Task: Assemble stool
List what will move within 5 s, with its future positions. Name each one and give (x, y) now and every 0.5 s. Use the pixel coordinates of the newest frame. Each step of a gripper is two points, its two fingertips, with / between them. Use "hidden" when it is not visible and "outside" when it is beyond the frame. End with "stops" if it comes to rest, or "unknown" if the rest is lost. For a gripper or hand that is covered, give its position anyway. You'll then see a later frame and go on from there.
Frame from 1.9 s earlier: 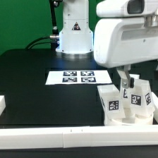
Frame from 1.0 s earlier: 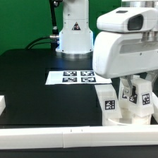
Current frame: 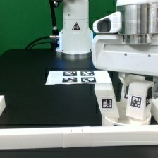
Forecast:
white tagged stool leg: (139, 101) (144, 102) (148, 102) (150, 103) (150, 103) (150, 103) (150, 103) (150, 105) (152, 106) (146, 106) (147, 105)
white tagged stool leg: (107, 102) (110, 103) (114, 103) (116, 103) (116, 103) (116, 103) (116, 103) (116, 103) (119, 103) (117, 102) (117, 101)
white tagged stool leg: (131, 94) (132, 93) (133, 93) (134, 93) (134, 93) (134, 93) (134, 93) (134, 93) (138, 93) (140, 94) (140, 93)
round white stool seat: (126, 118) (129, 118) (132, 118) (133, 118) (133, 118) (133, 118) (133, 118) (133, 118) (135, 119) stops
gripper: (133, 95)/(149, 98) (153, 92)/outside (156, 91)/(157, 100) (143, 87)/outside (140, 88)/outside (137, 90)/outside (141, 95)/outside (145, 94)/outside (144, 93)/outside (141, 93)/(157, 95) (149, 91)/(154, 95)

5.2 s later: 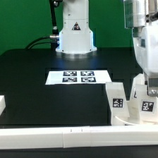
white tagged stool leg: (148, 105) (148, 103) (144, 104) (144, 104) (144, 104) (144, 104) (144, 104) (144, 104) (146, 104) (148, 104) (151, 104)
white tagged stool leg: (141, 93) (139, 93) (137, 93) stops
gripper: (150, 91)/(153, 95) outside/(154, 94) (149, 80)/outside (141, 76)/outside (141, 84)/outside (137, 90)/outside (139, 94)/outside (135, 107)/outside (139, 105)/(153, 103) (142, 103)/outside (145, 103)/outside

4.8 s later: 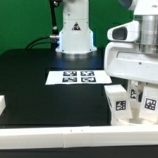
white tagged stool leg: (118, 104) (119, 103) (119, 99) (119, 102) (118, 104) (118, 104) (117, 104) stops
white tagged stool leg: (136, 93) (136, 93) (138, 93) (135, 92) (133, 92) stops
gripper: (144, 103)/outside (149, 102)/outside (154, 103)/(155, 108) outside/(155, 107) outside/(153, 108) outside (154, 82)/outside (148, 82)/outside (152, 88)/outside (151, 90)/outside outside

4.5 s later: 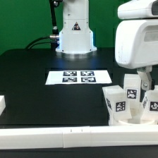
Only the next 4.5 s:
white tagged stool leg: (152, 104) (151, 105) (150, 105) (150, 105) (149, 105) (147, 107) (144, 108) (136, 108) (129, 107) (124, 107)
white tagged stool leg: (117, 104) (116, 104) (115, 104) (114, 104) (114, 103) (113, 101) (112, 99) (118, 96) (125, 93) (129, 91)
white tagged stool leg: (132, 93) (132, 93) (132, 93) (131, 93) (133, 93) (135, 93) (139, 94) (146, 97) (152, 101) (156, 103)
gripper: (151, 90)/outside outside outside outside (146, 102)/(148, 94) (143, 99)/(149, 96) (136, 98)/(150, 97) (132, 96)/(150, 97) (125, 96)/(142, 100) (121, 95)/(134, 99)

